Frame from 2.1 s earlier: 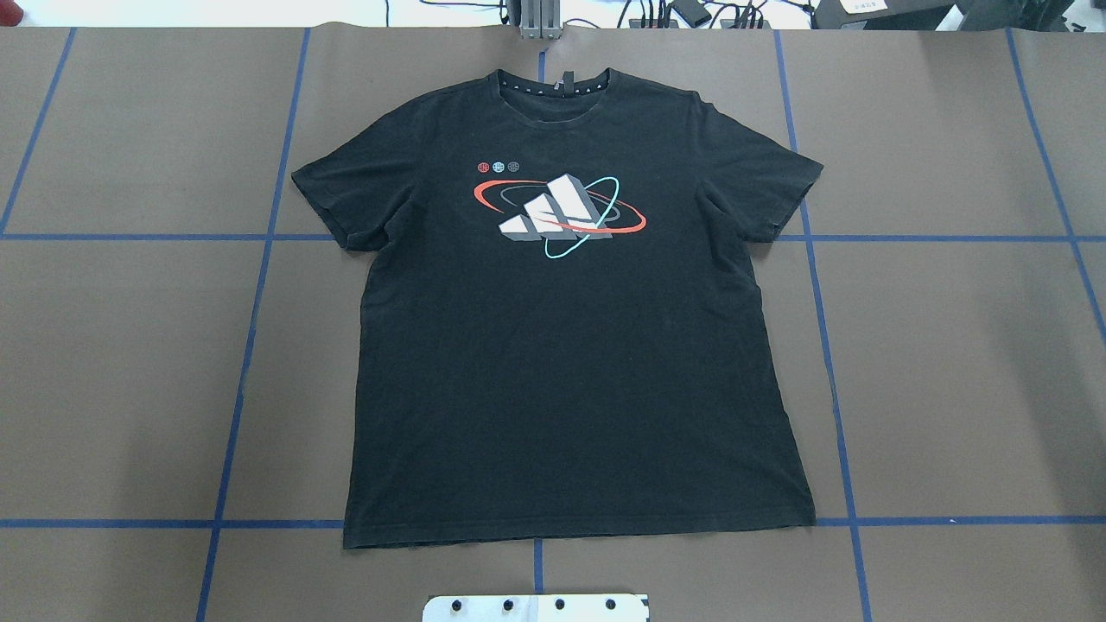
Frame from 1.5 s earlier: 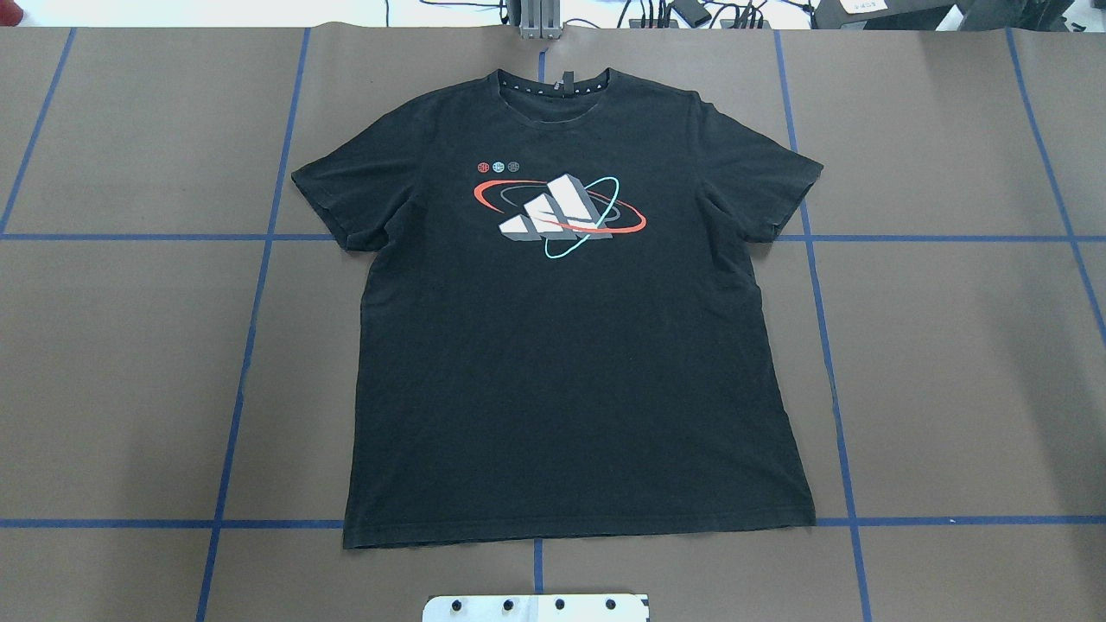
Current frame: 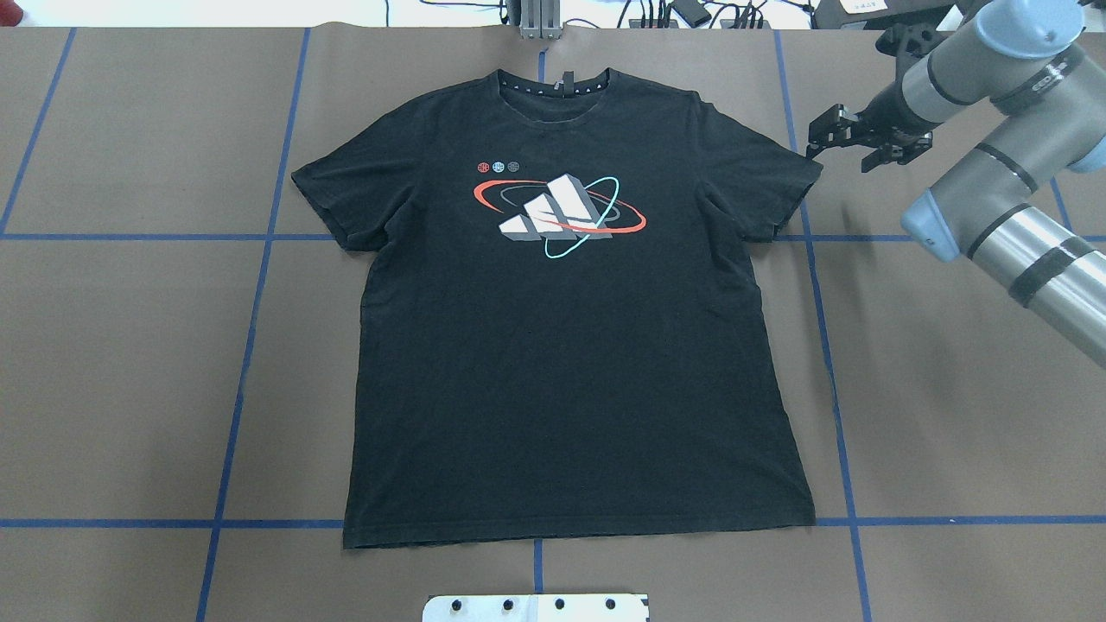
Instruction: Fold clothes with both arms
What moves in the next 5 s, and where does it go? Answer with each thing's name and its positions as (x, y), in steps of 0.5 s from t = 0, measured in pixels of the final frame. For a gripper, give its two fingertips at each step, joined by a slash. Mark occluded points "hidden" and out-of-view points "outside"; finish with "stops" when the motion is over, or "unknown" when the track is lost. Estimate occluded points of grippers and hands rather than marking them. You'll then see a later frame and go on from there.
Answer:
robot's right gripper: (813, 157)/(863, 168) (795, 153)/(842, 163) (792, 153)/(835, 162) (802, 164)/(842, 172) (802, 166)/(832, 172) (809, 169)/(818, 171) (799, 158)/(800, 158) (720, 160)/(721, 160) (656, 162)/(656, 162) (646, 161)/(647, 161) (636, 163)/(637, 164)

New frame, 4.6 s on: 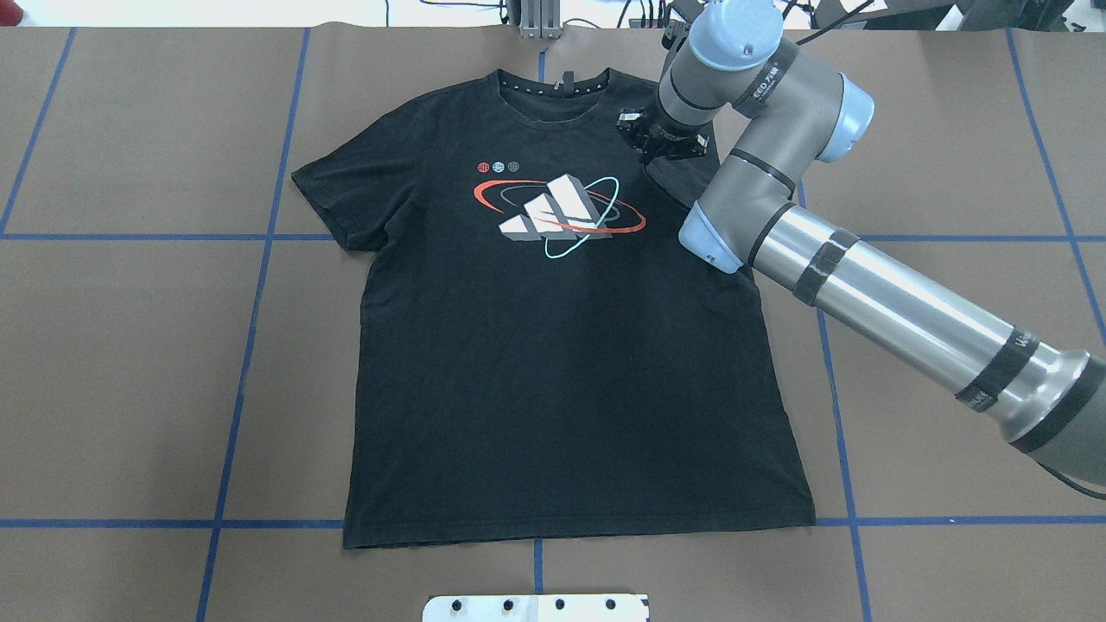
robot's left gripper: outside outside outside (106, 178)/(161, 188) (215, 166)/(266, 171) (262, 181)/(306, 187) (277, 176)/(311, 180) (280, 171)/(311, 175) (281, 171)/(311, 175) (282, 176)/(310, 180) (289, 179)/(307, 181)
robot's right gripper: (642, 160)/(643, 160) (635, 164)/(637, 165) (610, 160)/(647, 172) (614, 179)/(672, 199) (696, 235)/(756, 254) (725, 244)/(786, 265) (729, 245)/(790, 266) (732, 246)/(793, 267) stops

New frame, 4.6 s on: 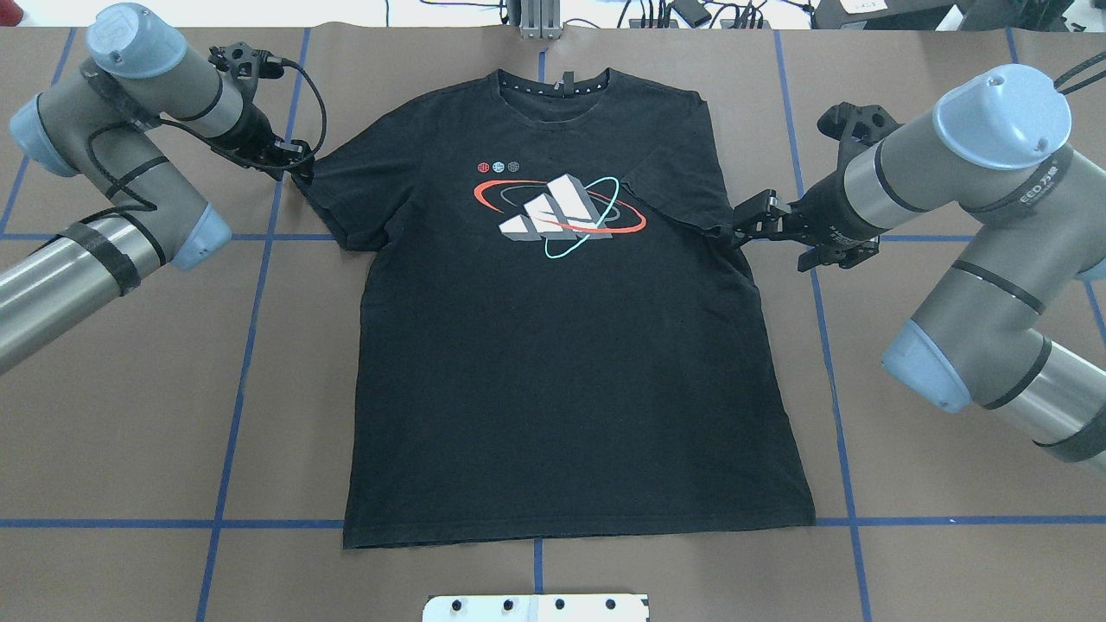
robot's left gripper: (282, 177)/(310, 181) (295, 180)/(303, 181) (303, 162)/(303, 162) (361, 139)/(362, 138) (431, 143)/(431, 143) (448, 139)/(448, 138) (456, 141)/(457, 141) (452, 145)/(486, 137) (445, 158)/(490, 145) (411, 190)/(457, 174) (417, 201)/(466, 182)
robot's right gripper: (736, 244)/(797, 265) (739, 245)/(801, 266) (741, 243)/(802, 264) (760, 243)/(821, 265) (772, 242)/(834, 264) (778, 242)/(840, 265) (779, 243)/(841, 266) (780, 240)/(842, 264) (772, 275)/(831, 312) (766, 400)/(826, 440) (774, 460)/(830, 497)

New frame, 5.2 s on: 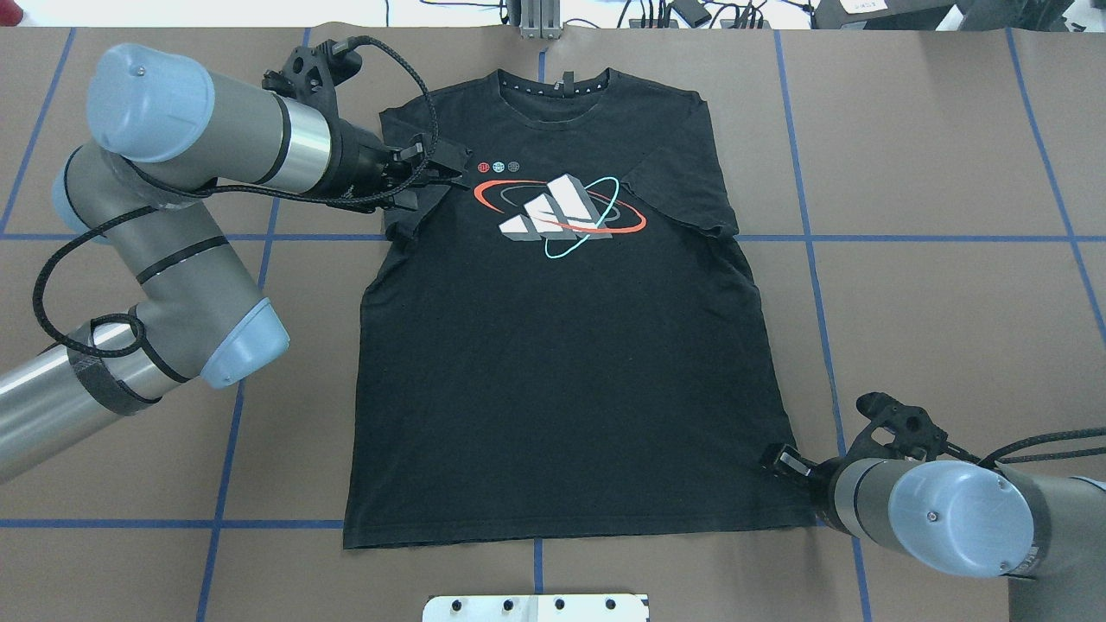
robot's left gripper: (418, 201)/(466, 182) (418, 202)/(466, 183) (418, 204)/(466, 185) (418, 204)/(466, 185) (418, 204)/(466, 186) (418, 205)/(466, 187) (418, 206)/(466, 187) (418, 208)/(466, 190) (414, 214)/(461, 196) (416, 248)/(463, 222) (387, 373)/(443, 345)
robot's right gripper: (774, 470)/(828, 505) (780, 497)/(832, 528) (789, 511)/(835, 537) (792, 519)/(835, 542) (795, 522)/(831, 542) (795, 522)/(831, 542) (795, 517)/(831, 537) (800, 518)/(826, 533) (812, 525)/(812, 525) (810, 525)/(810, 525) (819, 542)/(819, 542)

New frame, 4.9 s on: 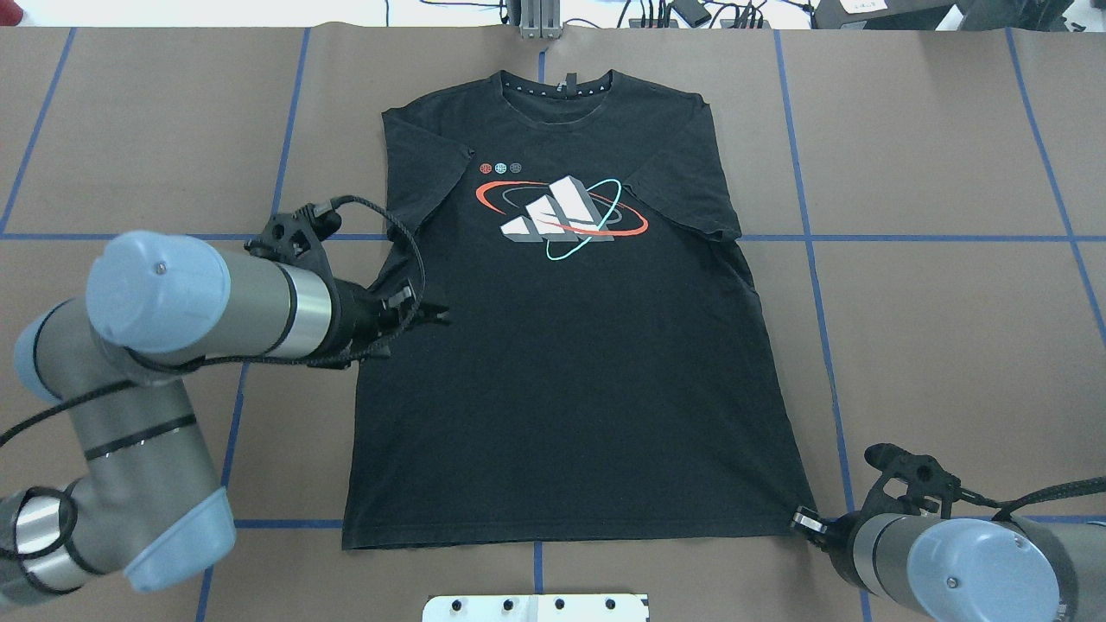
black printed T-shirt: (570, 323) (577, 332) (581, 337) (581, 337) (581, 337) (581, 337) (581, 337) (581, 337) (581, 337) (581, 339) (582, 363)
robot's left gripper: (394, 342)/(446, 314) (346, 455)/(411, 427) (317, 516)/(375, 490) (326, 547)/(374, 526) (338, 552)/(378, 535) (347, 549)/(370, 539) (345, 553)/(368, 543) (343, 559)/(367, 549) (346, 561)/(363, 553) (351, 558)/(352, 558) (330, 575)/(331, 574)
robot's right gripper: (817, 537)/(818, 537) (827, 555)/(827, 555) (836, 560)/(837, 560) (837, 560)/(837, 560) (837, 560)/(837, 560) (836, 560)/(837, 560) (836, 560)/(837, 560) (836, 560)/(836, 560) (836, 560)/(836, 560) (837, 560)/(838, 560) (866, 575)/(866, 575)

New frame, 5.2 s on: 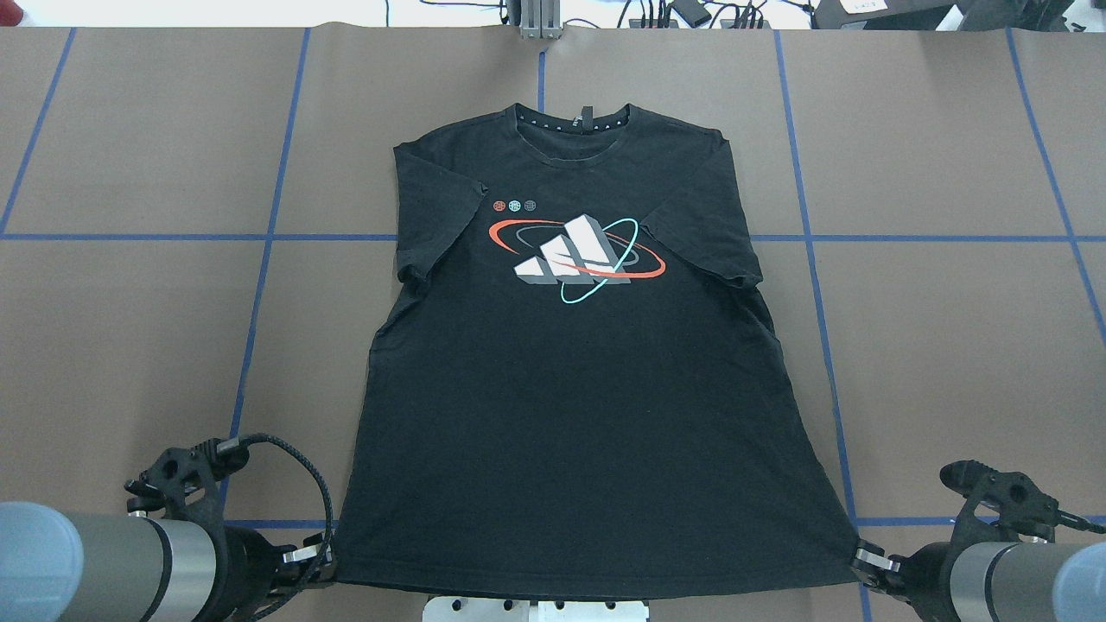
black printed T-shirt: (582, 371) (587, 344) (578, 302) (568, 253) (566, 244) (564, 234) stops
robot's left gripper: (331, 571)/(333, 570) (363, 424)/(364, 423) (329, 287)/(330, 286) (330, 231)/(331, 231) (349, 194)/(350, 193) (361, 163)/(363, 162) (356, 149)/(361, 146) (342, 127)/(373, 107) stops
robot's right gripper: (871, 578)/(872, 578) (866, 516)/(867, 516) (815, 356)/(816, 356) (831, 253)/(832, 254) (788, 183)/(788, 183) (762, 155)/(762, 155) (737, 153)/(757, 161) (725, 148)/(777, 173) (758, 239)/(806, 280) (744, 275)/(784, 320) (737, 294)/(775, 334)

